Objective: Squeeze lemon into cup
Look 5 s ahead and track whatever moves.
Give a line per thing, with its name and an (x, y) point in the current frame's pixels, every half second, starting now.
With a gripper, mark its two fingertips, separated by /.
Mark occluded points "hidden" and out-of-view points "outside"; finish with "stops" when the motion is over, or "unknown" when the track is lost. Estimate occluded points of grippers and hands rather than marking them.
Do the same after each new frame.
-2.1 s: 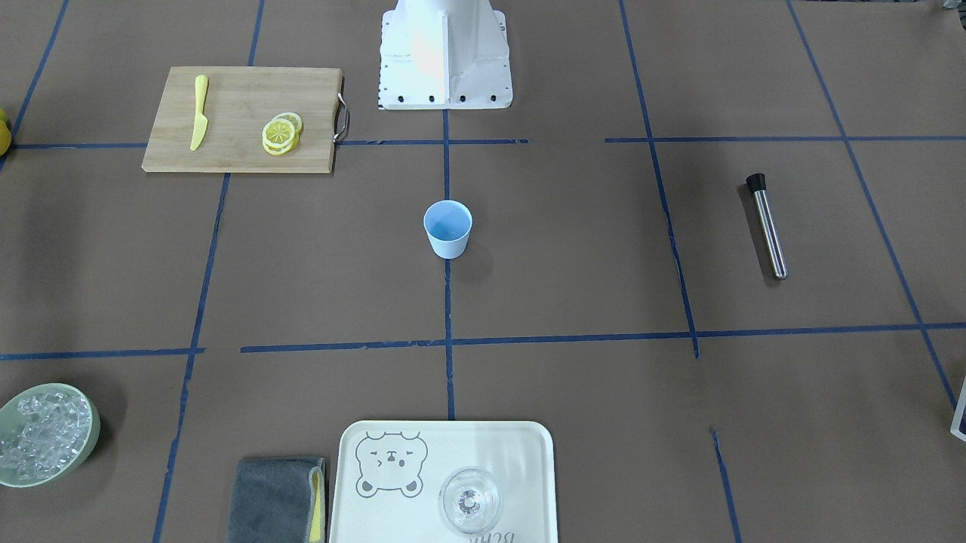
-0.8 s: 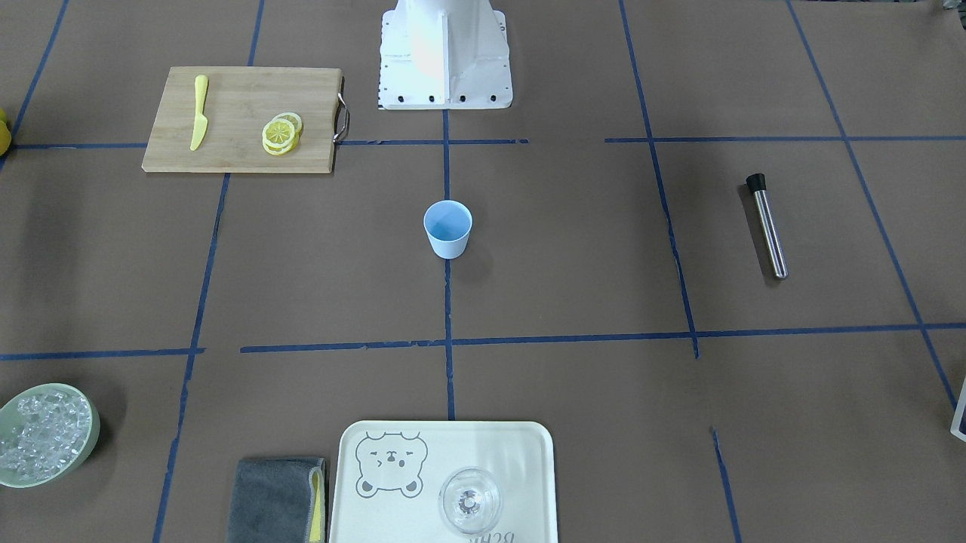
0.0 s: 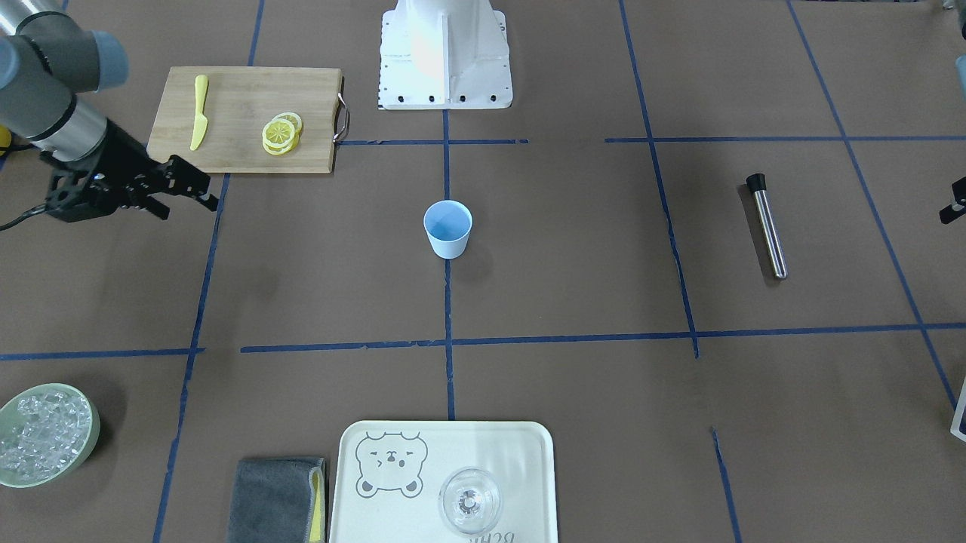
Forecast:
robot's right gripper: (208, 212)/(163, 220) (288, 148)/(243, 146) (292, 123)/(246, 121) (292, 126)/(246, 123) (295, 126)/(249, 123) (298, 129)/(252, 126) (298, 136)/(253, 133) (301, 141)/(258, 137) (296, 144)/(265, 142) (289, 147)/(263, 144) (282, 146)/(263, 145)

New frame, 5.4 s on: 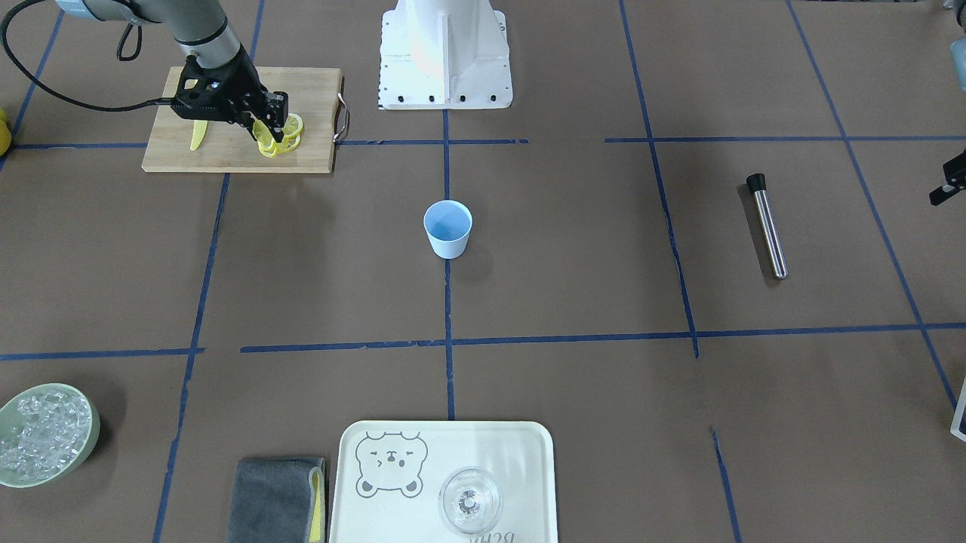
lemon slice: (266, 137) (295, 155) (325, 173) (361, 192) (417, 212) (434, 221) (445, 228) stops
robot's left gripper: outside/(934, 203) outside/(933, 198) outside/(933, 196) outside/(932, 194) outside/(930, 193) outside/(930, 192) outside/(930, 192) outside/(924, 194) (900, 236)/(849, 221) (823, 266)/(772, 261) (806, 269)/(762, 265)
robot's right gripper: (280, 141)/(261, 139) (289, 143)/(268, 142) (322, 167)/(301, 165) (384, 201)/(361, 198) (433, 217)/(410, 212) (450, 209)/(427, 204) (452, 213)/(426, 207) (462, 212)/(417, 203) (399, 217)/(347, 209) (334, 223)/(282, 217) (333, 223)/(281, 218)

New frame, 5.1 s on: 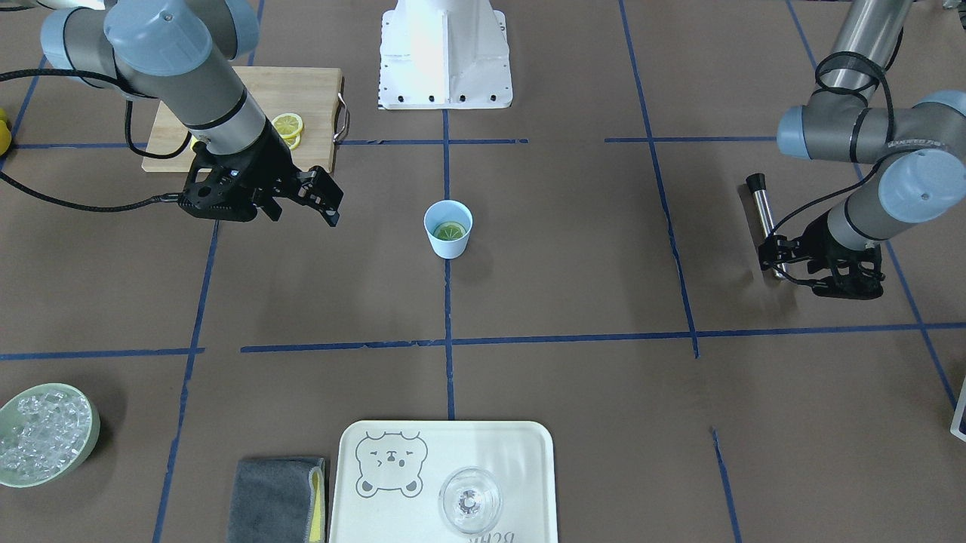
steel muddler with black tip: (767, 226) (768, 224) (763, 220) (696, 199) (629, 179) (566, 165) (515, 166) (492, 182) (468, 198) (458, 201) (454, 201)
robot's left gripper: (804, 269)/(763, 266) (788, 268)/(772, 267) (780, 264)/(764, 262) (742, 253)/(725, 249) (630, 220)/(612, 210) (564, 184)/(544, 170) (515, 181)/(494, 168) (465, 170)/(445, 157) (478, 187)/(456, 177) (470, 186)/(450, 178) (467, 191)/(448, 184)
robot's right gripper: (333, 223)/(281, 218) (334, 224)/(281, 219) (337, 221)/(285, 216) (332, 219)/(280, 215) (292, 230)/(240, 223) (243, 247)/(188, 241) (212, 264)/(156, 258) (191, 270)/(133, 264) stops

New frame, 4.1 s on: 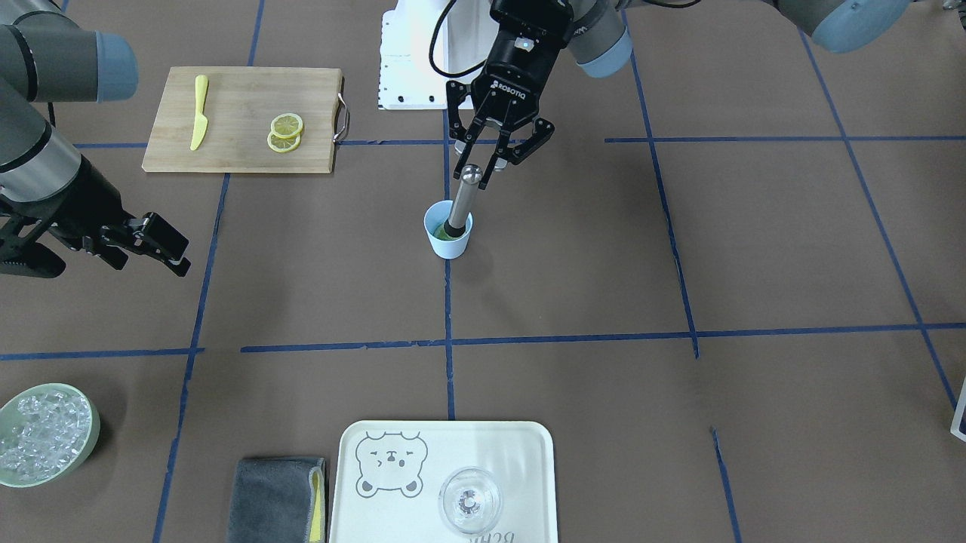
steel muddler with black tip: (462, 202) (457, 201) (453, 201) (450, 201) (447, 202) (497, 218) (554, 236) (612, 254) (674, 244) (738, 229) (773, 221)
robot's left gripper: (478, 188)/(457, 179) (469, 185)/(449, 177) (468, 195)/(449, 188) (467, 203)/(449, 196) (460, 191)/(442, 184) (462, 143)/(440, 132) (509, 190)/(486, 179) (608, 278)/(588, 267) (737, 272)/(719, 271) (798, 259)/(782, 261) (793, 266)/(777, 267)
robot's right gripper: (184, 271)/(127, 265) (184, 271)/(126, 265) (183, 271)/(126, 264) (184, 270)/(127, 264) (185, 270)/(127, 264) (185, 270)/(127, 264) (183, 269)/(125, 263) (182, 270)/(125, 264) (180, 271)/(122, 264) (159, 272)/(101, 265) (154, 272)/(97, 264)

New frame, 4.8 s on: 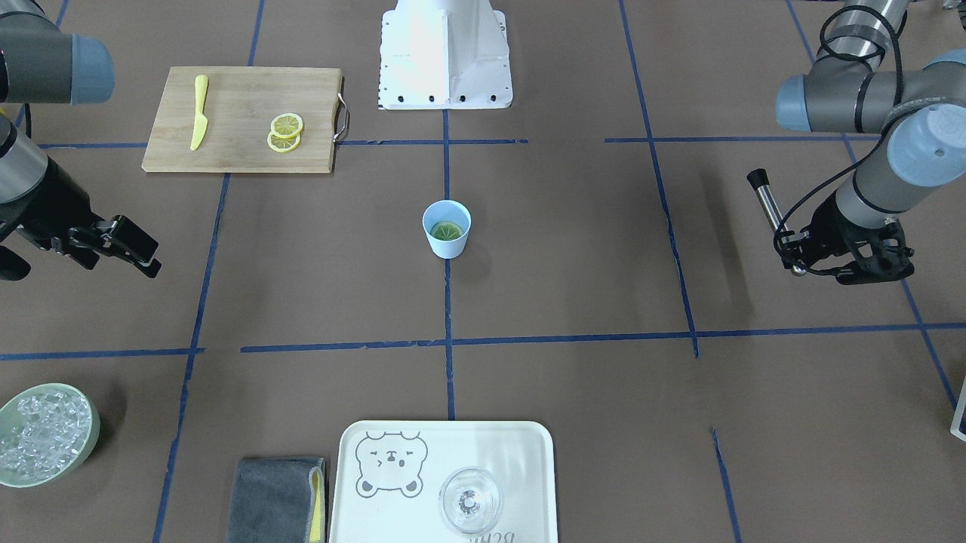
steel muddler with black tip: (777, 220) (766, 221) (755, 222) (744, 223) stops
robot's left gripper: (801, 264)/(785, 265) (772, 268)/(756, 269) (763, 266)/(747, 267) (760, 266)/(745, 267) (767, 262)/(733, 261) (912, 245)/(847, 234) outside outside outside stops
robot's right gripper: (155, 272)/(97, 264) (155, 271)/(97, 264) (155, 272)/(98, 264) (156, 272)/(99, 264) (147, 269)/(90, 262) (50, 269)/outside outside outside stops

